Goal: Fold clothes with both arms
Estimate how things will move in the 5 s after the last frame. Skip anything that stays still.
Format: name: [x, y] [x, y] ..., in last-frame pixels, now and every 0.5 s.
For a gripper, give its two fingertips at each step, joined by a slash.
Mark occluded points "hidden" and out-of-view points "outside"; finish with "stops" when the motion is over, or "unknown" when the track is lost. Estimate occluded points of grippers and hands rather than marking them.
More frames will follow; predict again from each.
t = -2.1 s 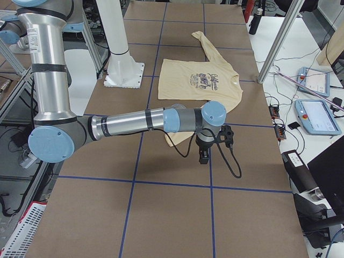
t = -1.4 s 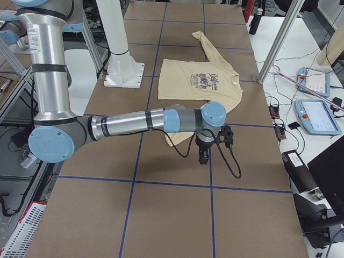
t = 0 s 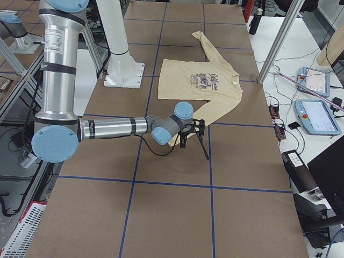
robot's right gripper: [185, 131]/[184, 146] [177, 134]/[175, 148] [173, 138]/[171, 149] [173, 140]/[171, 150] [172, 144]/[171, 148] [172, 137]/[172, 137] [174, 132]/[174, 132] [177, 135]/[174, 144] [178, 137]/[173, 148] [176, 140]/[173, 147] [172, 138]/[172, 138]

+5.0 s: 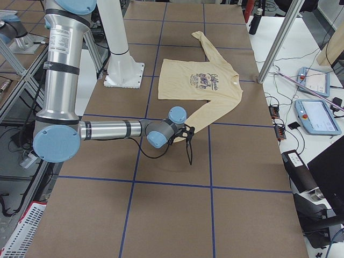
cream long-sleeved shirt: [201, 84] [202, 83] [202, 81] [203, 79] stops
robot's left gripper: outside outside outside outside outside outside outside outside/[200, 1] [204, 10]/[201, 13] [200, 20]/[197, 23] [198, 25]/[196, 28]
robot's right gripper: [172, 139]/[172, 139] [186, 115]/[186, 115] [211, 75]/[211, 75] [222, 50]/[222, 50] [219, 46]/[219, 46] [215, 43]/[215, 43] [216, 42]/[216, 45] [218, 35]/[216, 45] [216, 53]/[214, 64] [214, 75]/[213, 87] [213, 81]/[212, 93]

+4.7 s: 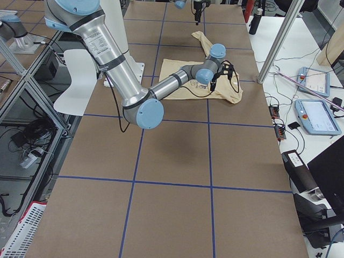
robot's left gripper: [199, 23]/[197, 26] [198, 26]/[196, 28] [199, 28]/[198, 30] [200, 29]/[199, 31] [200, 29]/[199, 31] [200, 30]/[199, 32] [199, 31]/[198, 33] [199, 32]/[199, 32] [204, 31]/[204, 31] [209, 40]/[209, 40] [212, 55]/[212, 55]
robot's right gripper: [214, 79]/[212, 90] [213, 81]/[212, 93] [213, 82]/[212, 93] [213, 82]/[211, 94] [212, 82]/[211, 94] [212, 83]/[211, 94] [212, 83]/[210, 94] [212, 83]/[210, 95] [213, 93]/[212, 105] [214, 109]/[215, 122] [214, 116]/[216, 129]

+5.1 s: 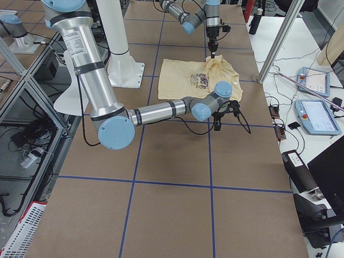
robot's left gripper: [213, 59]/[213, 59] [215, 74]/[215, 74] [215, 79]/[215, 79] [213, 77]/[217, 77] [205, 65]/[208, 65] [198, 45]/[198, 47] [194, 40]/[193, 41] stops
robot's right gripper: [214, 116]/[216, 129] [214, 117]/[216, 130] [214, 117]/[215, 130] [214, 115]/[215, 128] [207, 96]/[205, 108] [191, 84]/[185, 96] [173, 84]/[165, 93] [168, 88]/[160, 96] [166, 90]/[159, 97] [166, 91]/[159, 98] [165, 93]/[158, 100]

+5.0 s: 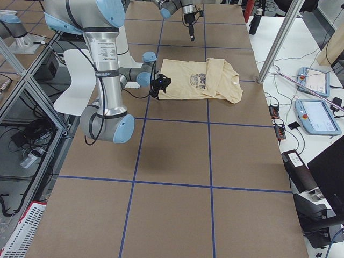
robot's left gripper: [193, 40]/[193, 42] [193, 40]/[193, 42] [193, 41]/[193, 43] [181, 50]/[182, 52] [171, 54]/[172, 57] [166, 55]/[168, 59] [165, 57]/[166, 61] [165, 58]/[166, 61] [165, 60]/[165, 61] [164, 59]/[164, 59] [160, 56]/[160, 56]
robot's right gripper: [165, 93]/[158, 100] [163, 96]/[159, 100] [161, 96]/[161, 96] [161, 95]/[161, 95] [161, 95]/[161, 95] [160, 95]/[160, 95] [160, 95]/[160, 95] [160, 95]/[160, 95] [160, 95]/[160, 95] [161, 95]/[161, 95] [158, 91]/[158, 91]

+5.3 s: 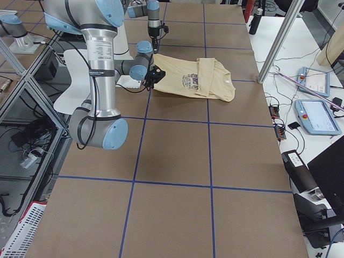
cream long-sleeved shirt: [193, 78] [193, 78] [193, 79] [195, 79] [199, 80] [202, 80] stops
robot's left gripper: [156, 54]/[156, 54] [152, 48]/[152, 48] [155, 46]/[155, 46] [172, 46]/[172, 46] [191, 47]/[191, 47] [203, 49]/[203, 49] [209, 55]/[209, 55] [210, 58]/[210, 58] [210, 59]/[210, 59] [210, 58]/[211, 59] [213, 55]/[214, 56]
robot's right gripper: [153, 88]/[153, 88] [147, 84]/[147, 85] [155, 84]/[155, 84] [175, 87]/[175, 87] [197, 86]/[197, 86] [212, 89]/[212, 89] [220, 92]/[220, 92] [223, 95]/[223, 95] [224, 97]/[224, 97] [225, 96]/[225, 96] [229, 90]/[225, 95]

